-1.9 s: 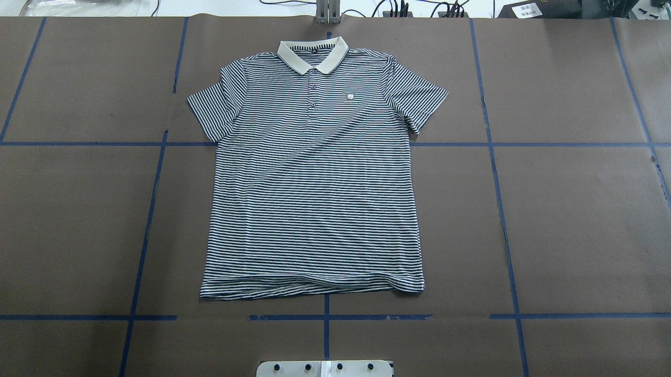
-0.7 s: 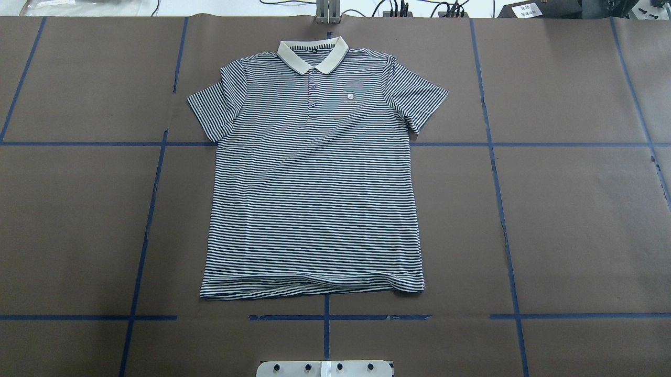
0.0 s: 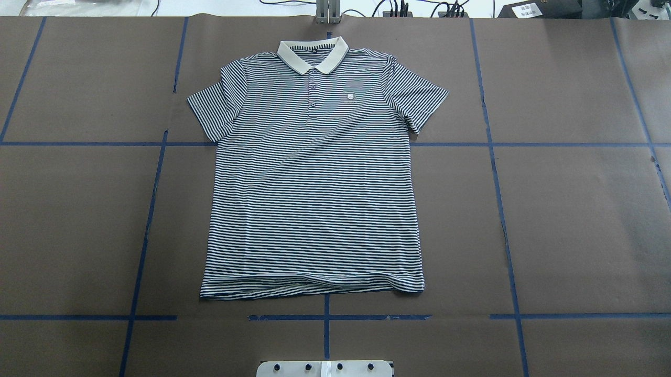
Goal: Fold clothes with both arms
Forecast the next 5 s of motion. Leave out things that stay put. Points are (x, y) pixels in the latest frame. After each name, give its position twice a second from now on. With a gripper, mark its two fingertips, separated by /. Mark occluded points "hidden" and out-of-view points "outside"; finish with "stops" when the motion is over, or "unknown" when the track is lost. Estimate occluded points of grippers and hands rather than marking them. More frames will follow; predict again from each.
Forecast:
robot's right gripper: outside (570, 51)/(606, 50) (465, 62)/(496, 68) (441, 77)/(465, 82) (432, 84)/(455, 88) (431, 89)/(451, 92) (438, 90)/(440, 91) (419, 77)/(419, 77) (371, 72)/(371, 73) (356, 80)/(357, 81) (345, 75)/(362, 80)

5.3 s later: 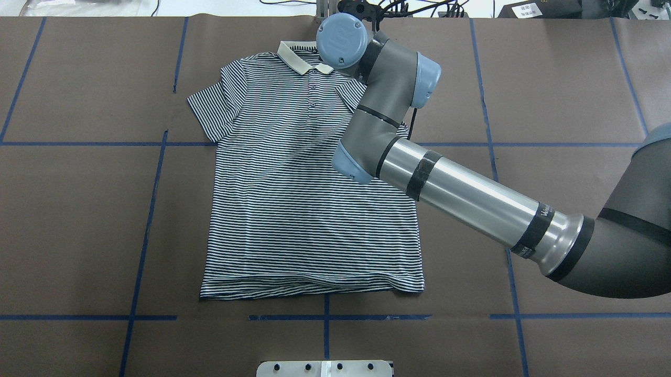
robot's left gripper: outside (46, 46)/(76, 68) (127, 60)/(157, 67) (171, 75)/(194, 78) (180, 85)/(202, 87) (184, 89)/(203, 90) (187, 93)/(205, 94) (194, 95)/(202, 95) (205, 92)/(205, 92) (224, 83)/(225, 83) (271, 91)/(272, 90)
robot's right gripper: (341, 63)/(373, 70) (381, 44)/(420, 47) (480, 40)/(518, 36) (506, 45)/(544, 41) (509, 48)/(547, 44) stops

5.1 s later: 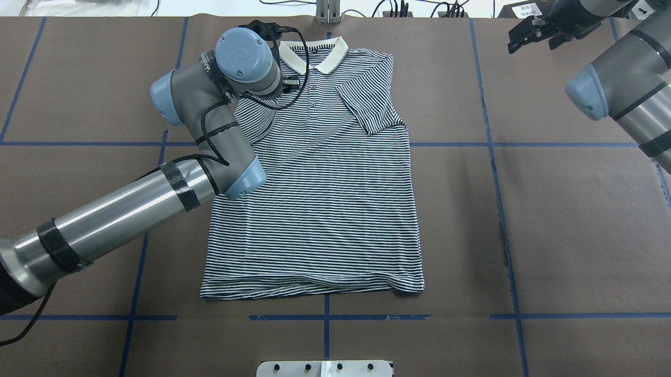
robot's left gripper: (274, 93)/(279, 93) (268, 94)/(299, 95) (241, 122)/(280, 124) (218, 186)/(258, 189) (214, 253)/(251, 249) (203, 277)/(224, 273) (200, 282)/(221, 278) (199, 286)/(220, 282) (202, 287)/(217, 284) (211, 285)/(212, 285) (217, 285)/(217, 284)
robot's right gripper: (510, 50)/(548, 46) (498, 54)/(537, 53) (477, 117)/(517, 128) (432, 211)/(469, 226) (416, 251)/(448, 265) (415, 251)/(447, 265) (415, 251)/(448, 265) (415, 251)/(448, 265) (416, 251)/(449, 266) (416, 252)/(449, 266) (413, 266)/(439, 278)

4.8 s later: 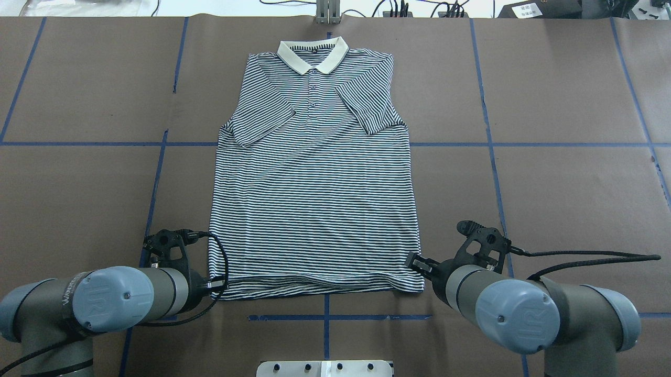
striped polo shirt: (315, 175) (316, 175) (316, 175) (316, 175) (316, 175) (317, 181) (321, 229) (318, 196) (315, 172) (314, 168) (313, 164)
robot's left gripper: (215, 285)/(216, 285) (219, 284)/(220, 284) (220, 284)/(221, 284) (220, 285)/(221, 285) (221, 284)/(222, 284) (216, 291)/(216, 290) (187, 306)/(188, 305) (195, 227)/(196, 227) (197, 150)/(198, 150) (206, 122)/(207, 122) (208, 113)/(209, 113)
robot's right gripper: (414, 260)/(441, 273) (412, 279)/(436, 290) (408, 282)/(431, 292) (407, 279)/(425, 287) (416, 279)/(417, 279) (429, 272)/(429, 272) (482, 282)/(482, 282) (451, 213)/(451, 213) (428, 126)/(428, 126) (408, 98)/(408, 98) (405, 96)/(405, 96)

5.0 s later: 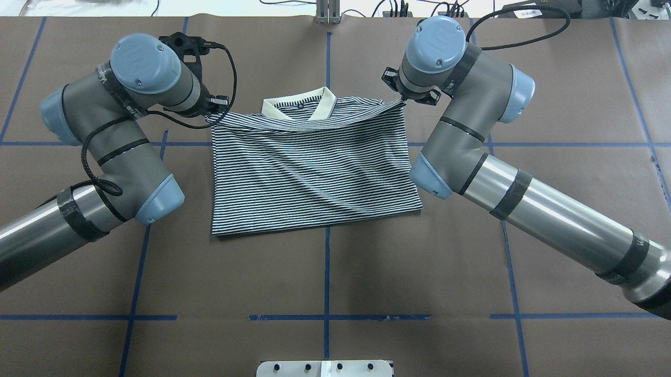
striped polo shirt: (313, 164) (313, 164) (313, 164) (313, 164) (313, 164) (313, 164) (313, 164) (313, 164) (313, 164) (293, 158) (274, 142)
robot's left gripper: (208, 113)/(209, 113) (208, 114)/(210, 114) (200, 113)/(221, 115) (185, 119)/(224, 124) (191, 176)/(227, 178) (208, 207)/(230, 206) (212, 218)/(232, 217) (223, 226)/(229, 225) (215, 224)/(215, 224) (174, 166)/(174, 166) (175, 92)/(175, 92)
robot's right gripper: (405, 96)/(405, 96) (408, 100)/(408, 100) (403, 99)/(418, 105) (413, 88)/(449, 95) (424, 88)/(462, 93) stops

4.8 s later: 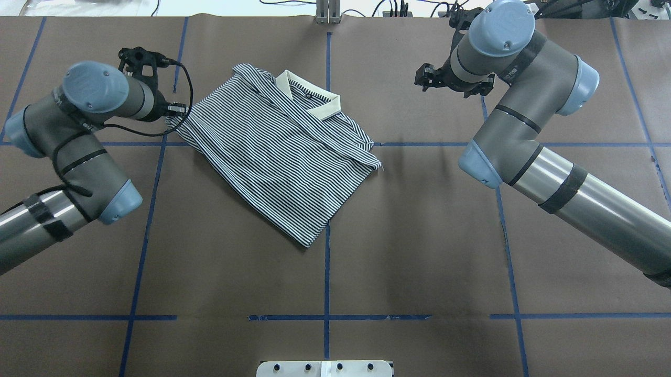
striped polo shirt: (279, 149) (264, 130) (259, 129) (259, 129) (259, 129) (259, 129) (268, 130) (300, 136) (333, 146) stops
robot's left gripper: (172, 111)/(172, 111) (170, 68)/(172, 69) (137, 59)/(164, 68) (131, 55)/(165, 68) (131, 56)/(165, 68) (131, 56)/(165, 68) (133, 56)/(166, 68) (137, 55)/(171, 67) (142, 57)/(176, 69) (149, 61)/(182, 73) (149, 62)/(182, 73)
robot's right gripper: (425, 88)/(463, 94) (426, 88)/(464, 94) (401, 86)/(438, 97) (349, 81)/(373, 95) (323, 90)/(344, 104) (323, 99)/(340, 110) (331, 102)/(333, 103) (373, 117)/(375, 119) (407, 145)/(409, 146) (402, 146)/(421, 155) (385, 162)/(423, 170)

